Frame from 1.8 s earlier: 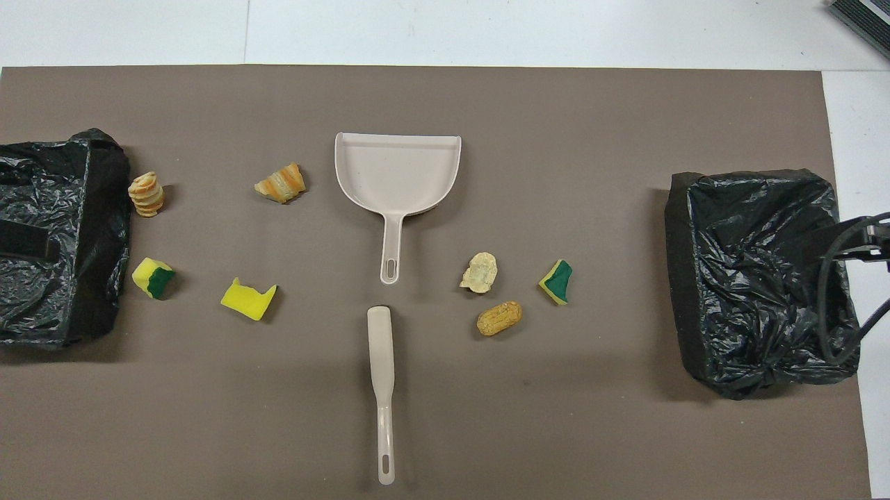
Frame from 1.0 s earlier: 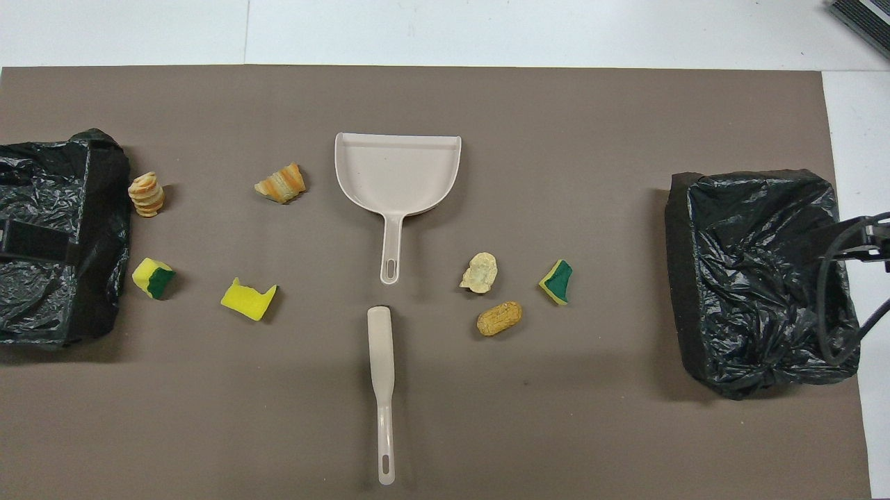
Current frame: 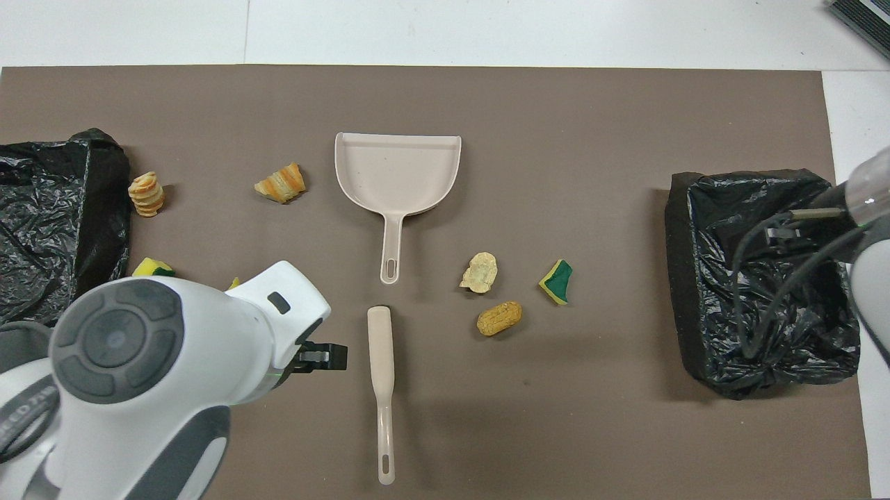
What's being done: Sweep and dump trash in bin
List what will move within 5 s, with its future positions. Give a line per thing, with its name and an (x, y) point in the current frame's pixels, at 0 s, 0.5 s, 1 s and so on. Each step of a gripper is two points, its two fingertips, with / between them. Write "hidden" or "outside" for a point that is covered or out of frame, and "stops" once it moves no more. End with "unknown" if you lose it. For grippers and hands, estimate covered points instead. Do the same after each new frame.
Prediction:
beige dustpan: (398, 197) (398, 197) (398, 197) (398, 197) (398, 197) (398, 197) (398, 197) (398, 197) (398, 197) (390, 177) (397, 170)
beige hand brush: (381, 394) (381, 394) (381, 394) (379, 393) (311, 343) (206, 257) (118, 216) (86, 230) (108, 262) (170, 274) (208, 261)
ridged bread chunk: (146, 193) (146, 193) (146, 193) (146, 193) (146, 193) hidden (146, 193) (146, 193) (156, 200) (211, 207) (246, 212)
yellow and green sponge chunk: (153, 278) (153, 278) (153, 278) (153, 278) (153, 278) (153, 278) (153, 278) (153, 278) (153, 278) (199, 284) (228, 287)
robot's left gripper: (322, 354)/(252, 354) (396, 405)/(338, 399) (406, 431)/(352, 424) (387, 425)/(371, 423) (344, 383)/(328, 383) (208, 293)/(191, 294) (111, 242)/(93, 239) (73, 263)/(55, 259) (102, 293)/(85, 289) (192, 308)/(176, 305) (196, 295)/(179, 293)
robot's right gripper: (809, 260)/(737, 261) (684, 247)/(620, 248) (573, 262)/(514, 256) (535, 270)/(478, 257) (546, 271)/(488, 262) (506, 270)/(450, 264) (437, 244)/(383, 240) (415, 251)/(367, 252) (413, 249)/(381, 250) (411, 243)/(395, 245) (447, 213)/(431, 222)

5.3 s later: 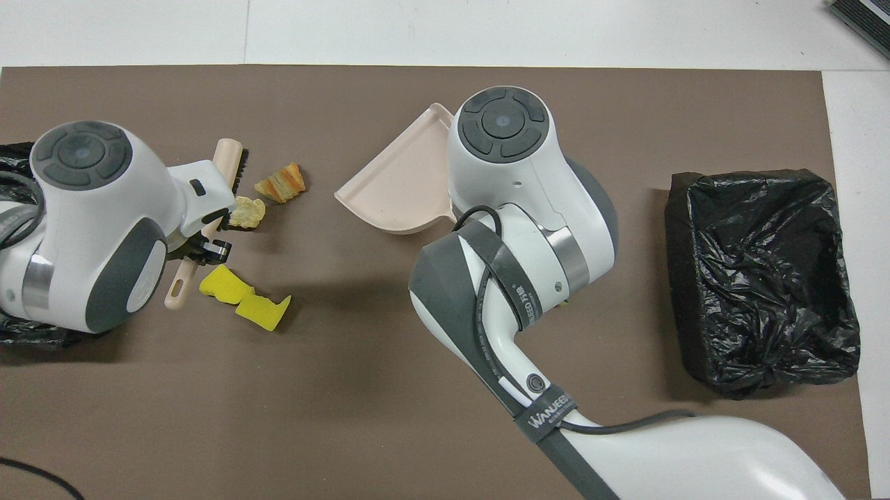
beige dustpan: (420, 182) (444, 236) (454, 256) (459, 266) (462, 269) (463, 269) (461, 267) stops
beige hand brush: (204, 224) (204, 171) (209, 187) (234, 220) (278, 255) (254, 251) (177, 274) (193, 300) (277, 304) (347, 306) (388, 319)
ridged bread chunk: (243, 212) (241, 212) (241, 212) hidden hidden hidden (266, 268) (275, 266) (315, 255) (377, 246) (428, 269)
orange-striped croissant piece: (281, 182) (281, 182) (281, 182) (305, 198) (351, 227) (359, 229) (359, 229) (359, 229) (361, 225) (372, 215) (389, 228)
yellow and green sponge chunk: (225, 285) (225, 285) (225, 285) hidden hidden hidden (224, 284) (241, 285) (307, 292) (352, 297) hidden
notched yellow sponge piece: (263, 310) (263, 310) (263, 310) (263, 310) (263, 310) (261, 308) (261, 308) (275, 315) (313, 338) (323, 351) hidden
robot's left gripper: (201, 256)/(184, 252) (194, 202)/(179, 195) (188, 205)/(177, 195) (206, 250)/(196, 239) (275, 284)/(264, 274) (251, 283)/(236, 276) (162, 301)/(144, 302) (202, 334)/(185, 337) (291, 328)/(277, 330) (355, 331)/(340, 331) (399, 349)/(384, 348)
robot's right gripper: (489, 227)/(475, 241) (514, 250)/(506, 267) (524, 265)/(519, 283) (521, 261)/(520, 279) (520, 256)/(519, 275) (522, 256)/(521, 274) (520, 245)/(521, 263) stops

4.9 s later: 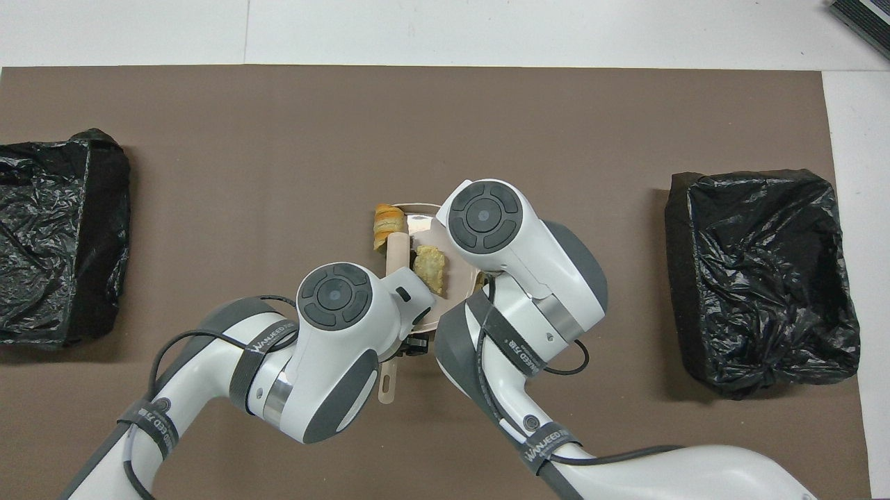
beige dustpan: (456, 267) (456, 267) (456, 268) (453, 272) (445, 276) (441, 281) (442, 281) (449, 280) (457, 279) (469, 269) (508, 244)
beige hand brush: (394, 318) (366, 321) (291, 352) (263, 400) (295, 387) (323, 347) (350, 326) (385, 319) (383, 341) (366, 360) (372, 404)
ridged bread chunk: (428, 269) (426, 269) (426, 270) (424, 272) (416, 276) (412, 282) (425, 283) (442, 283) (457, 281) (469, 276) (513, 250)
orange-striped croissant piece: (389, 228) (389, 229) (389, 230) (387, 233) (377, 239) (371, 244) (374, 244) (395, 242) (415, 241) (430, 232) (468, 204)
yellow and green sponge chunk: hidden hidden (356, 289) (356, 289) (356, 289) (362, 287) (397, 275) (426, 257) (442, 257) (455, 249) (499, 221)
notched yellow sponge piece: hidden hidden (321, 350) (321, 350) (326, 344) (352, 317) (382, 305) (415, 296) (430, 297) (440, 290) (482, 265)
robot's left gripper: (399, 348)/(385, 346) (375, 353)/(359, 352) (301, 378)/(283, 383) (271, 427)/(254, 434) (318, 412)/(304, 419) (343, 367)/(330, 374) (369, 352)/(355, 356) (403, 346)/(389, 348) (406, 367)/(391, 369) (377, 389)/(362, 391) (380, 437)/(364, 438)
robot's right gripper: (515, 248)/(517, 265) (516, 248)/(517, 266) (516, 248)/(517, 266) (514, 252)/(516, 270) (503, 257)/(505, 274) (500, 260)/(502, 277) (502, 260)/(504, 278) (512, 262)/(514, 279) (525, 257)/(527, 275) (535, 251)/(536, 269) (581, 223)/(583, 241)

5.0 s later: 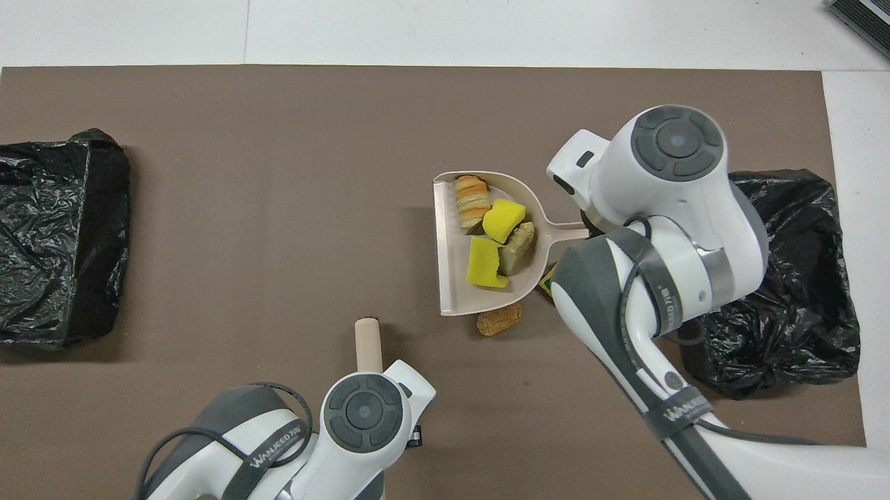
beige dustpan: (512, 242) (592, 217) (744, 239) (824, 269) (859, 295) (865, 302) (788, 255) (671, 208) (544, 193) (427, 195) (394, 192)
beige hand brush: (373, 408) (388, 434) (390, 432) (388, 431) (385, 427) stops
ridged bread chunk: (517, 247) (595, 228) (748, 245) (827, 276) (796, 309) (744, 332) stops
orange-striped croissant piece: (471, 201) (548, 174) (692, 195) (771, 225) (760, 240) (733, 244) (733, 244) hidden (733, 244) stops
yellow and green sponge chunk: (503, 218) (584, 196) (735, 213) (812, 244) (790, 271) (754, 287) hidden (754, 287) stops
notched yellow sponge piece: (485, 262) (560, 241) (712, 262) (783, 291) (757, 304) (720, 306) stops
robot's left gripper: (381, 441)/(366, 442) (395, 469)/(379, 470) (398, 466)/(382, 467) (397, 464)/(381, 466) (394, 460)/(378, 462) (416, 423)/(366, 428) (299, 290)/(234, 286) (124, 234)/(45, 222) (91, 209)/(9, 200) (83, 232)/(2, 216) (68, 243)/outside
robot's right gripper: (588, 221)/(590, 239) (685, 204)/(686, 225) (846, 212)/(850, 234) outside outside outside outside (766, 272)/(749, 285) (598, 255)/(581, 262) (447, 265)/(430, 267) (404, 253)/(387, 254)

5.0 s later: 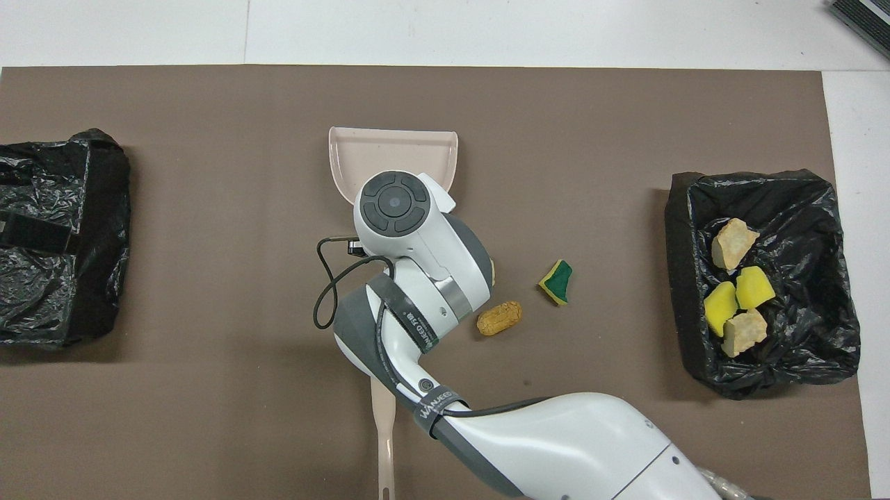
beige dustpan: (392, 192) (389, 198) (389, 199) (389, 199) (389, 199) (389, 199) (389, 199) (389, 199) (389, 195) (376, 186) (336, 209)
beige hand brush: (382, 422) (382, 422) hidden (382, 422) (382, 422) (388, 422) (432, 414) (497, 391) (577, 344) (610, 317) (599, 320)
robot's left gripper: (67, 243)/outside (66, 243)/outside (71, 244)/outside (136, 237)/(60, 215) (276, 202)/(212, 184) (375, 197)/(319, 189) (402, 228)/(350, 221) (408, 237)/(359, 233) (404, 236)/(379, 235) (375, 231)/(358, 228) (298, 265)/(280, 255)
robot's right gripper: (403, 253)/(386, 253) (422, 259)/(371, 258) (421, 346)/(361, 351) (418, 425)/(361, 430) (411, 459)/(366, 460) (402, 459)/(383, 459) (422, 451)/(407, 450) (513, 434)/(495, 432) (596, 380)/(579, 380) (633, 356)/(616, 357) (618, 357)/(603, 359)

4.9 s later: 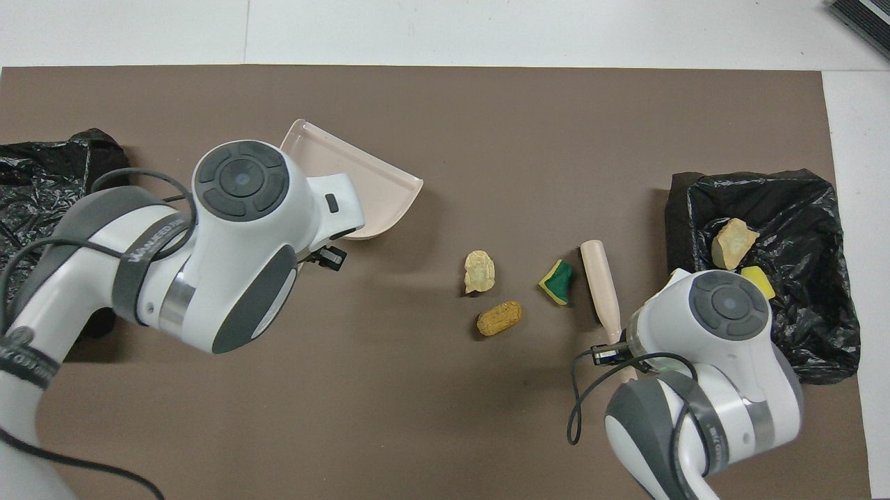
beige dustpan: (341, 197) (319, 255) (317, 283) (330, 287) (339, 288) (341, 289) (340, 287) (335, 282) (335, 282) (334, 284) (306, 287)
beige hand brush: (610, 318) (557, 328) (515, 331) (471, 328) (421, 334) (395, 342) (450, 311) (449, 290) (384, 313) (389, 314) (411, 340)
pale bread scrap: (478, 272) (478, 272) (467, 267) (437, 255) (419, 248) (420, 266) (417, 258) (419, 256) hidden (375, 262) (353, 265)
golden brown nugget: (499, 318) (495, 321) (484, 326) (447, 326) (390, 332) (353, 331) (349, 327) (346, 320) (343, 316) (344, 323) (308, 326)
green and yellow sponge wedge: (556, 282) (521, 287) (488, 288) (445, 282) (395, 282) (365, 288) (379, 278) (364, 273) (343, 272) (338, 276) (305, 277)
robot's left gripper: (314, 253)/(296, 244) (257, 304)/(247, 288) (254, 313)/(249, 295) (269, 308)/(266, 290) (285, 306)/(283, 288) (285, 306)/(284, 288) (283, 303)/(281, 285) (282, 297)/(280, 279) (282, 297)/(280, 279) (280, 299)/(279, 281) (256, 296)/(257, 278)
robot's right gripper: (629, 355)/(614, 358) (568, 368)/(554, 369) (523, 368)/(510, 370) (480, 367)/(467, 367) (433, 372)/(419, 372) (390, 389)/(375, 390) (471, 351)/(455, 352) (469, 323)/(455, 323) (395, 354)/(380, 355) (399, 359)/(383, 360) (439, 382)/(422, 383)

